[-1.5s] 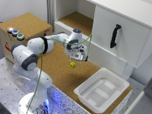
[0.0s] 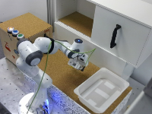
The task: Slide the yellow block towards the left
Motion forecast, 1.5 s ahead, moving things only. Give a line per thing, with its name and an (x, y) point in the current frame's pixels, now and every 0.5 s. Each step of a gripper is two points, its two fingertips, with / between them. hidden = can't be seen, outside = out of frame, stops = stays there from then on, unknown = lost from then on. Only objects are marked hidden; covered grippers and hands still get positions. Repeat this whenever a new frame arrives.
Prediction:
gripper: (82, 67)/(75, 63) (82, 66)/(77, 64) (77, 63)/(77, 63) (75, 63)/(75, 63)

